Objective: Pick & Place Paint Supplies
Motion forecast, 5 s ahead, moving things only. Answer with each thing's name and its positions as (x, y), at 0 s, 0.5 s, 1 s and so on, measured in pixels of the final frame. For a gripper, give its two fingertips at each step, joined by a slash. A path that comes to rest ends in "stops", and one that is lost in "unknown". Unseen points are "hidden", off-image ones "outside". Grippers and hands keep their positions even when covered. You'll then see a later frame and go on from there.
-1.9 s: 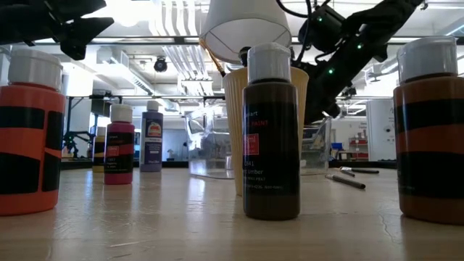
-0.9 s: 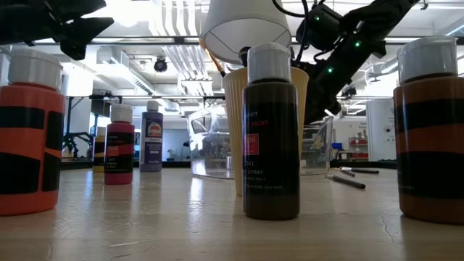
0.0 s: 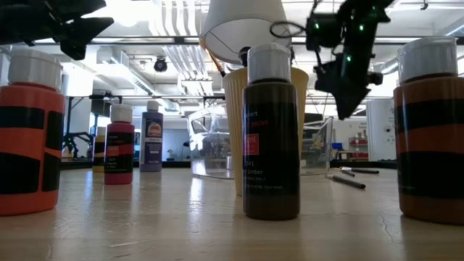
black flat paintbrush: (358, 170) (358, 170) (358, 170) (358, 170) (360, 163) (363, 127) (367, 91) (333, 33) (299, 10) (265, 11) (263, 33)
robot's right gripper: (340, 120)/(346, 118) (336, 145)/(344, 145) (335, 167)/(344, 166) (338, 170)/(341, 170) (343, 168)/(343, 168) (346, 138)/(346, 138) (337, 83)/(337, 83) (307, 7)/(307, 7) outside outside outside

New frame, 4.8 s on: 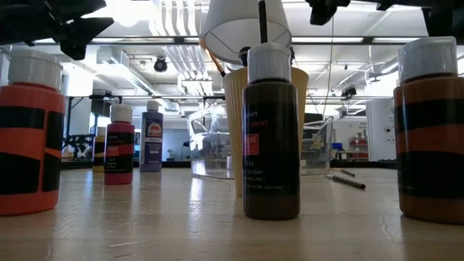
black flat paintbrush: (263, 26) (264, 44) (265, 63) (265, 81) (265, 93) (252, 100) (243, 104) stops
robot's right gripper: outside (249, 5)/(249, 6) (248, 24)/(248, 25) (248, 35)/(248, 35) (247, 42)/(247, 42) (246, 47)/(247, 49) (273, 5)/(278, 18) (328, 49)/(337, 56) (326, 93)/(339, 98) (328, 130)/(344, 132) (325, 148)/(344, 151)

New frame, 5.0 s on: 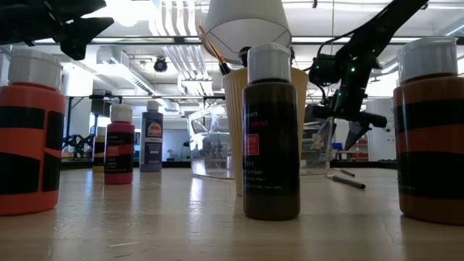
thin dark paintbrush: (345, 172) (345, 172) (345, 172) (345, 172) (345, 166) (343, 140) (349, 105) (349, 65) (329, 12) (300, 5) (269, 10)
robot's right gripper: (325, 148)/(344, 151) (328, 163)/(344, 165) (332, 171)/(348, 172) (340, 172)/(345, 172) (342, 170)/(343, 170) (338, 141)/(338, 141) (331, 98)/(332, 98) (317, 54)/(317, 54) outside outside outside

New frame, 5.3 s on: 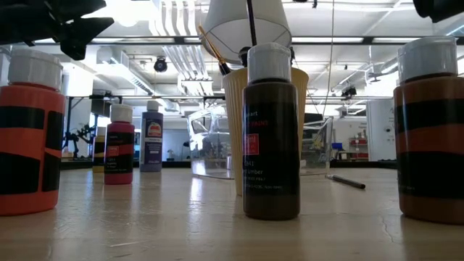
yellow ribbed cup: (266, 130) (266, 130) (280, 130) (294, 129) (298, 129) stops
black flat paintbrush: (243, 104) (243, 104) (258, 104) (277, 100) (284, 97) stops
thin dark paintbrush: (250, 13) (247, 42) (253, 68) (263, 96) (270, 110) stops
robot's right gripper: outside outside (228, 23)/(228, 23) (228, 48)/(228, 50) (226, 31)/(230, 42) (297, 2)/(295, 18) (364, 80)/(370, 84) (373, 105)/(386, 108) (379, 124)/(393, 124) (382, 131)/(396, 130) (389, 143)/(406, 141)

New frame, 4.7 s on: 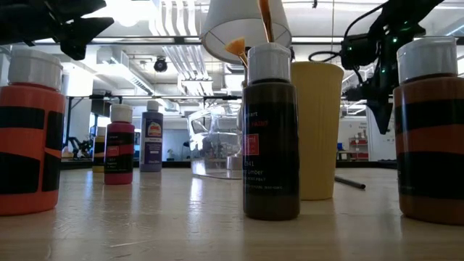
robot's right gripper: (382, 134)/(398, 133) (392, 145)/(408, 143) (396, 157)/(418, 155) (385, 167)/(408, 167) (396, 173)/(415, 172) (396, 173)/(407, 173) (401, 173)/(403, 173) (402, 173)/(403, 173) (401, 172)/(402, 172) (380, 158)/(380, 158) (360, 136)/(361, 136)

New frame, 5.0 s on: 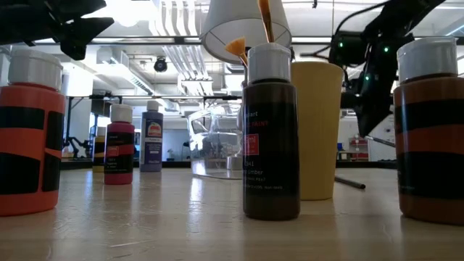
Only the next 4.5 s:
black paintbrush with silver ferrule: (380, 141) (355, 106) (336, 65) (332, 36) (328, 8) (317, 2) (304, 1) (304, 9) (303, 26) (294, 42)
robot's right gripper: (360, 136)/(361, 136) (337, 100)/(337, 100) (316, 57)/(316, 57) (315, 13)/(315, 13) outside outside outside outside outside (280, 7)/(280, 7)

